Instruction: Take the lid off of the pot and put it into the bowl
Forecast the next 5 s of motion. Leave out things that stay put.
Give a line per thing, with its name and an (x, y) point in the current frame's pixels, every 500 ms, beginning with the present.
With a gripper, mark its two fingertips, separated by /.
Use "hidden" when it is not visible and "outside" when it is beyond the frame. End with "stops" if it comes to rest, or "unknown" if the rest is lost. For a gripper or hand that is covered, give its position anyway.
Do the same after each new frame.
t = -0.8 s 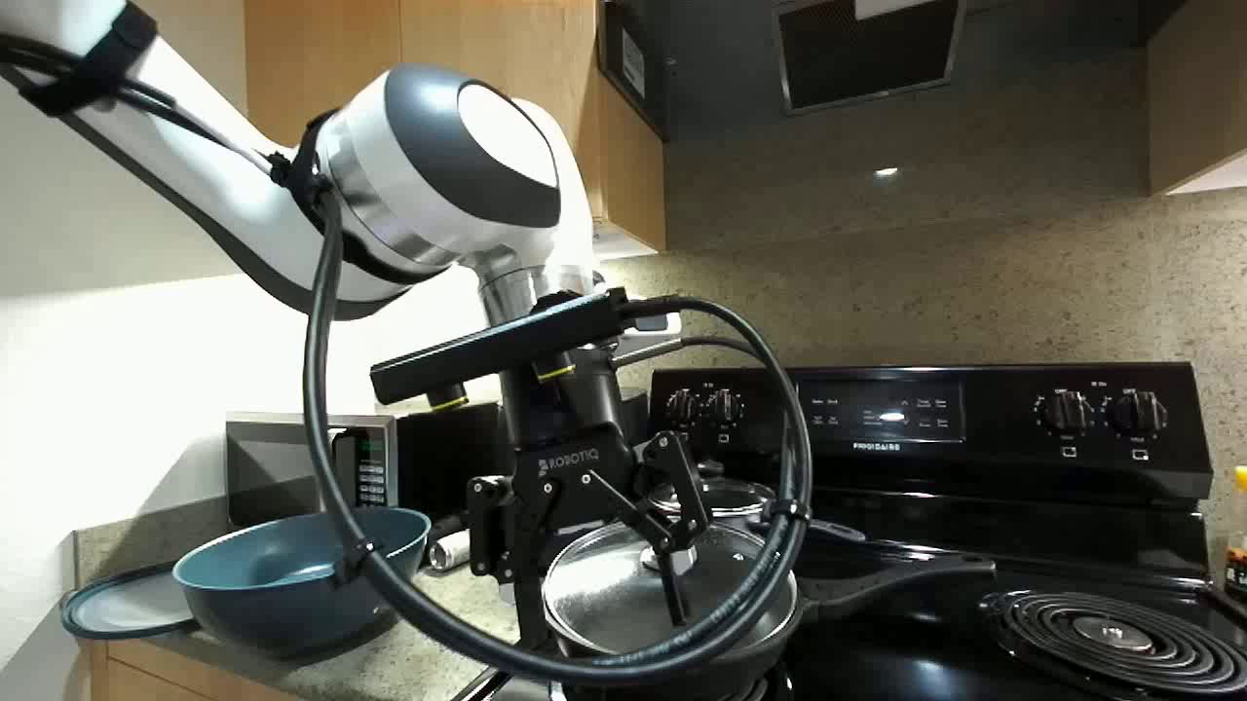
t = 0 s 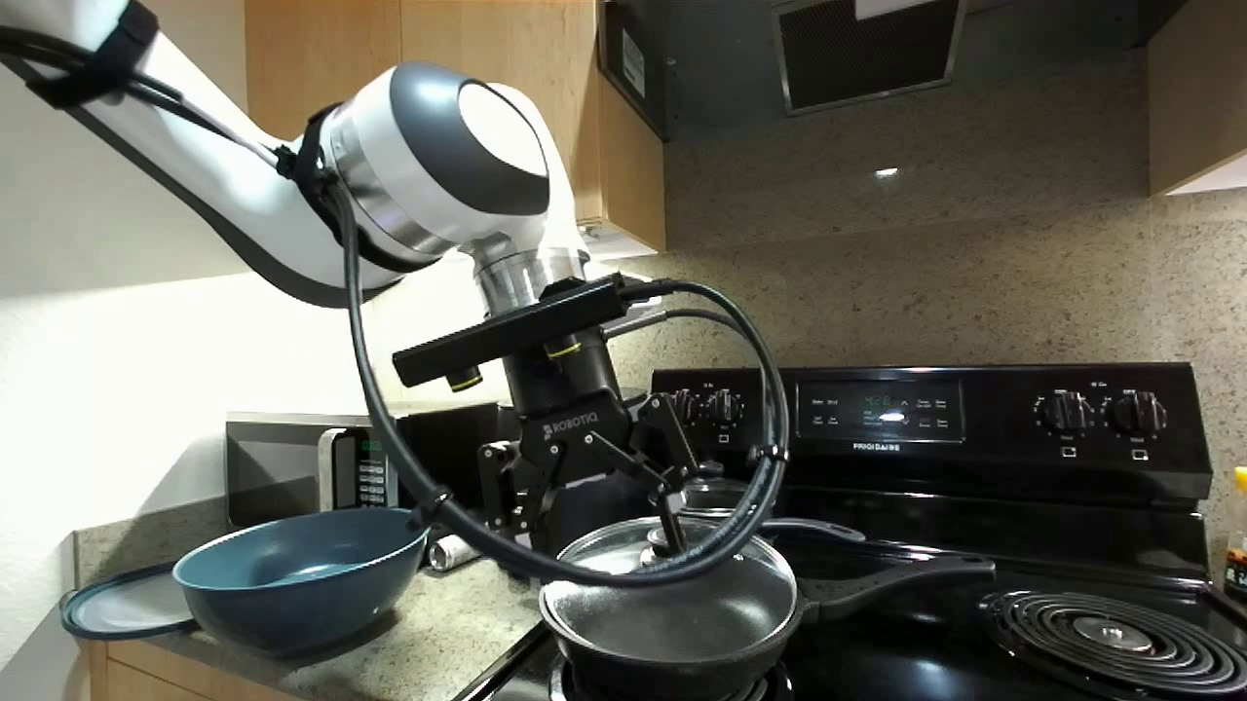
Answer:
gripper: (678, 553)/(562, 583) (649, 471)/(556, 507) (640, 474)/(555, 487) (673, 481)/(599, 485) (684, 490)/(611, 494) (699, 535)/(629, 533) (691, 547)/(619, 544) (693, 542)/(621, 540) (697, 539)/(626, 537) (692, 550)/(634, 547) (690, 553)/(651, 551)

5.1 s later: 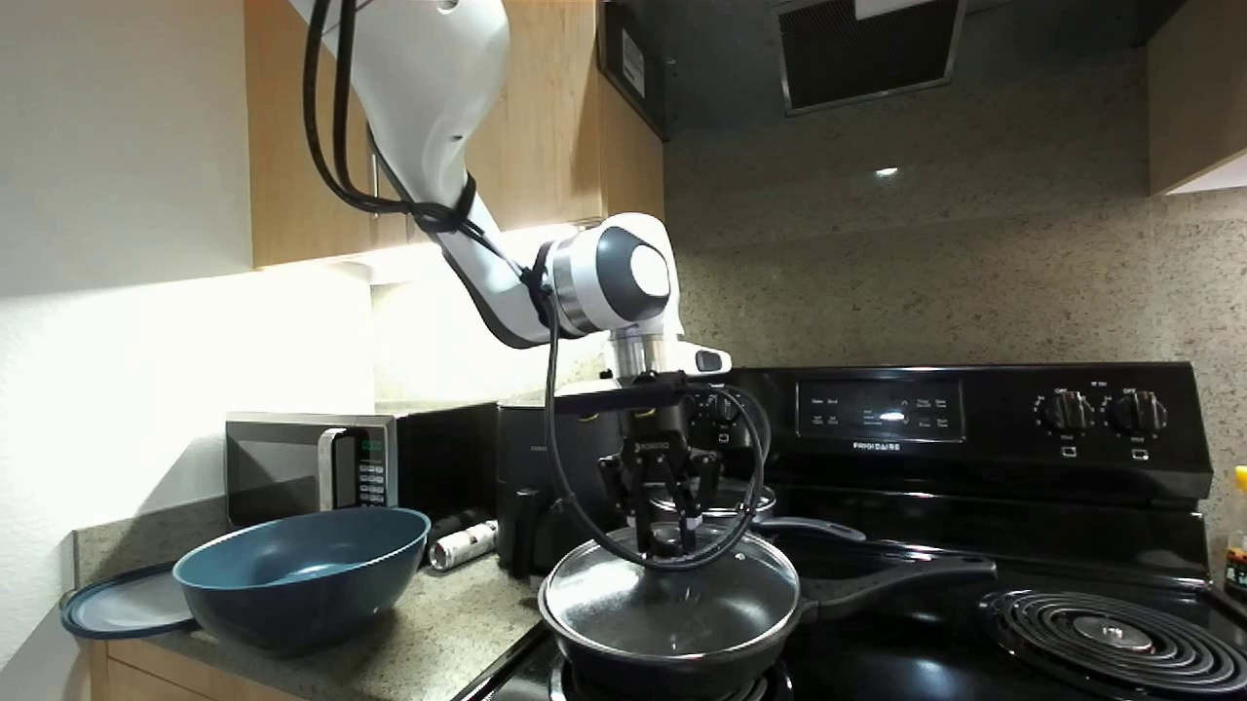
glass lid with metal knob: (668, 586) (659, 539) (635, 499) (587, 472) (512, 469) (488, 475) (453, 477) (400, 474) (365, 482) (331, 490) (307, 522)
gripper: (690, 553)/(651, 551) (677, 503)/(638, 505) (642, 412)/(604, 419) (614, 433)/(576, 443) (514, 433)/(482, 451) (509, 429)/(479, 448) (467, 442)/(438, 461) (414, 442)/(386, 460) (389, 462)/(361, 477) (346, 464)/(316, 475) (341, 484)/(311, 494)

